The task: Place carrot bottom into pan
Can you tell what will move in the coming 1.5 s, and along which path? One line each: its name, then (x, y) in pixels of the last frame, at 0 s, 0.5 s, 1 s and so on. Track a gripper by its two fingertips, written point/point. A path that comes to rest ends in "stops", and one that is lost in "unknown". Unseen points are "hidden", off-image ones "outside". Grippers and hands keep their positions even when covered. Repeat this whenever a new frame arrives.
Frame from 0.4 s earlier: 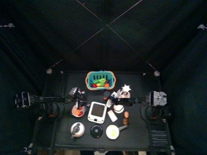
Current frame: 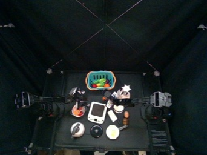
orange carrot bottom piece: (105, 98) (108, 115) (110, 128) (110, 132)
robot's right gripper: (103, 102)/(105, 97) (107, 115)/(108, 110) (111, 133)/(111, 127) (110, 134)/(111, 128)

